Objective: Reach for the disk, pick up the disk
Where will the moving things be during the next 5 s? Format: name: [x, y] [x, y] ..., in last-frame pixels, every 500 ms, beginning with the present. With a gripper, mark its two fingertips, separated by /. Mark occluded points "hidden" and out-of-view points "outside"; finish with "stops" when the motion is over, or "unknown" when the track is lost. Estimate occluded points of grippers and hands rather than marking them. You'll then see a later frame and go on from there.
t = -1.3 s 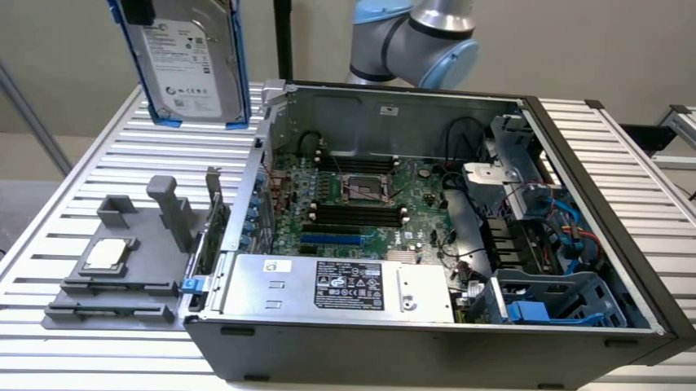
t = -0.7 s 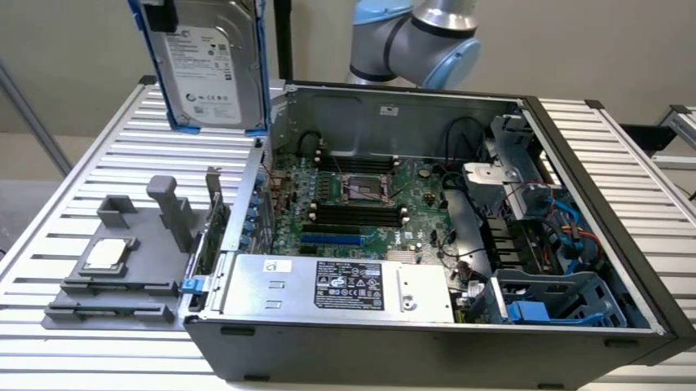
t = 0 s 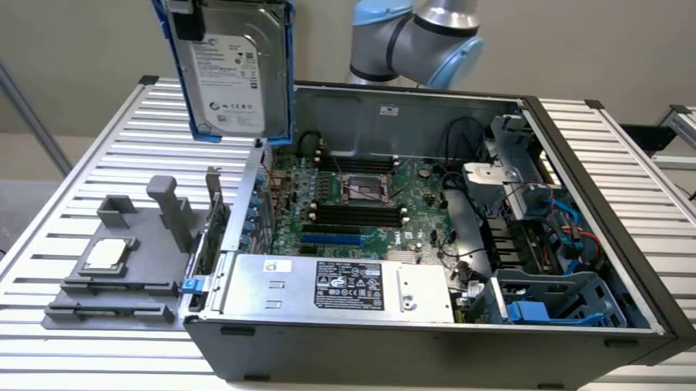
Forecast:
hard drive in blue caddy: [234, 68] [256, 73] [279, 78] [303, 83] [327, 88] [351, 94] [377, 99] [404, 104] [430, 109] [456, 115] [478, 123]
gripper: [198, 24]/[192, 36] [221, 29]/[216, 40] [245, 33]/[241, 45] [269, 37]/[266, 49] [294, 41]/[292, 54] [319, 46]/[319, 58] [345, 50]/[346, 64] [371, 56]/[374, 70] [398, 62]/[402, 76] [424, 68]/[429, 83] [447, 76]/[454, 92]

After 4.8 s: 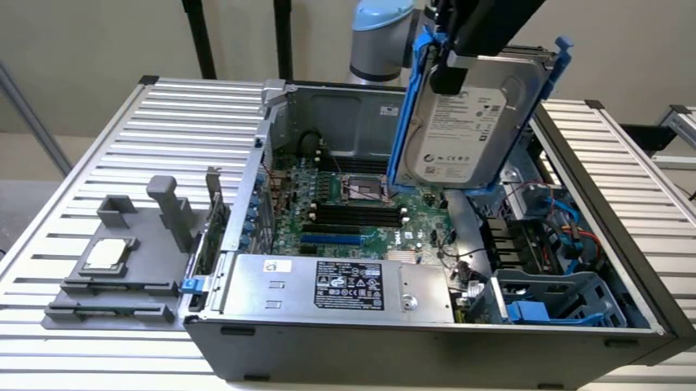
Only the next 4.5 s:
hard drive in blue caddy: [469, 121] [493, 128] [518, 136] [543, 144] [569, 154] [595, 162] [624, 171] [645, 184] [656, 197] [658, 199]
gripper: [438, 73]/[444, 88] [461, 81]/[468, 97] [484, 89]/[493, 106] [508, 98]/[518, 116] [534, 106]/[546, 125] [565, 112]/[580, 132] [597, 120]/[614, 140] [616, 132]/[635, 154] [629, 148]/[649, 171] [630, 148]/[650, 172]

